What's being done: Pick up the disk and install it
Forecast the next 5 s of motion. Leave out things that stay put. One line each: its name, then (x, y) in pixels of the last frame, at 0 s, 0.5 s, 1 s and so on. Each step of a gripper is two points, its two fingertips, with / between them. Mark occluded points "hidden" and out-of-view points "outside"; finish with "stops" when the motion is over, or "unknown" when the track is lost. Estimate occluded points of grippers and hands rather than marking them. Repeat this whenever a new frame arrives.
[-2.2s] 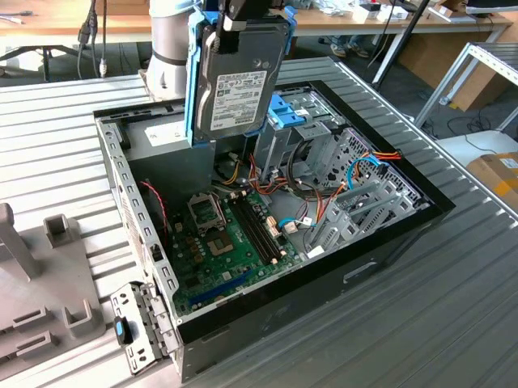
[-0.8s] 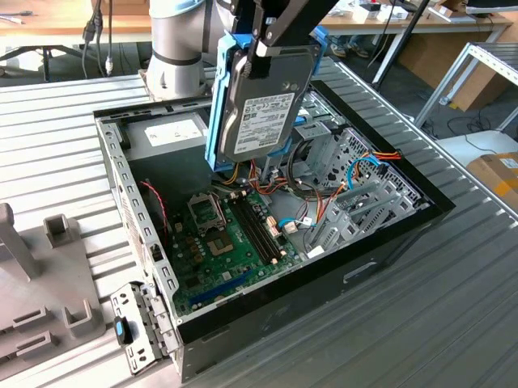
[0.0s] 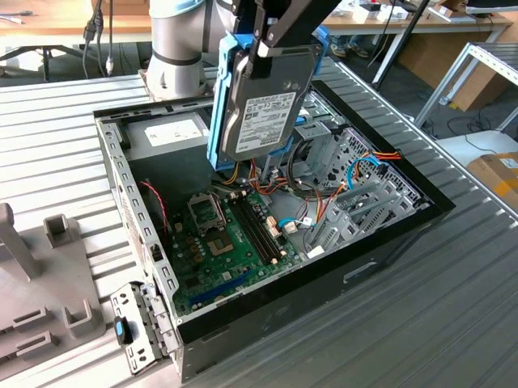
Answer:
hard disk in blue caddy: (265, 101) (275, 109) (286, 115) (300, 120) (320, 120) (334, 123) (343, 129) (352, 133) (364, 135) (371, 138) (383, 142)
gripper: (243, 59)/(257, 76) (249, 65)/(264, 83) (269, 81)/(285, 100) (280, 80)/(296, 98) (308, 77)/(324, 95) (325, 84)/(342, 101) (336, 91)/(353, 110) (346, 94)/(363, 113) (360, 95)/(377, 113) (370, 99)/(388, 118) (386, 102)/(404, 120)

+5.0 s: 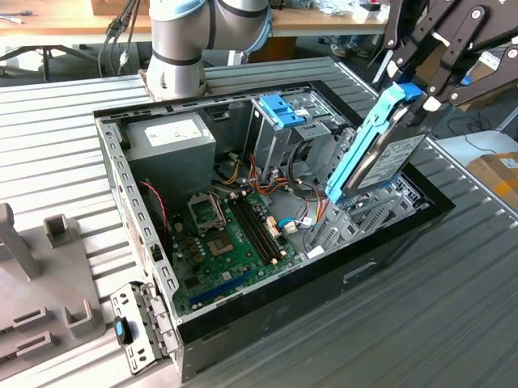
hard disk in blue caddy: (383, 142) (394, 144) (404, 148) (407, 151) (403, 152) (400, 153) (398, 154) (397, 155) (396, 156) stops
gripper: (386, 102)/(404, 120) (408, 104)/(426, 122) (420, 109)/(439, 127) (420, 111)/(439, 129) (417, 116)/(436, 134) (413, 118)/(432, 135) (410, 116)/(428, 132) (410, 117)/(428, 133) (408, 118)/(426, 135) (406, 121)/(423, 138) (403, 121)/(420, 138)

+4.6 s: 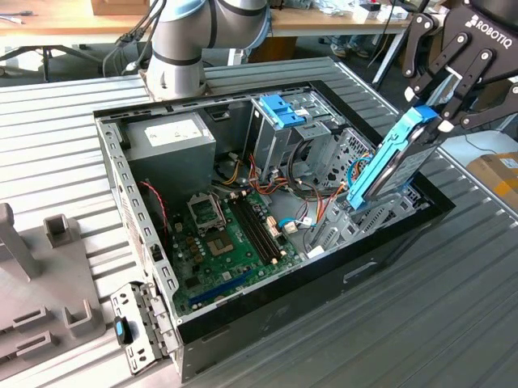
hard disk in blue caddy: (395, 157) (392, 157) (388, 157) (385, 157) (382, 157) (386, 158) (385, 161) (384, 162) (383, 163) (382, 164) (381, 166)
gripper: (406, 121)/(423, 138) (402, 122)/(419, 139) (401, 124)/(418, 140) (395, 122)/(411, 138) (394, 122)/(410, 137) (398, 125)/(414, 141) (396, 127)/(412, 142) (395, 128)/(410, 144) (394, 128)/(410, 144) (392, 131)/(408, 146) (391, 133)/(407, 149)

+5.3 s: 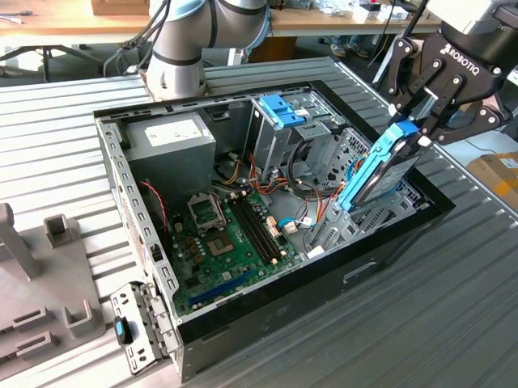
hard disk in blue caddy: (380, 167) (377, 172) (374, 176) (371, 180) (367, 185) (364, 190) (361, 194) (360, 196) stops
gripper: (390, 135)/(405, 151) (386, 140)/(401, 156) (384, 144)/(399, 160) (379, 152)/(393, 167) (374, 159)/(388, 174) (373, 161)/(386, 176) (368, 169)/(381, 184) (366, 171)/(379, 186) stops

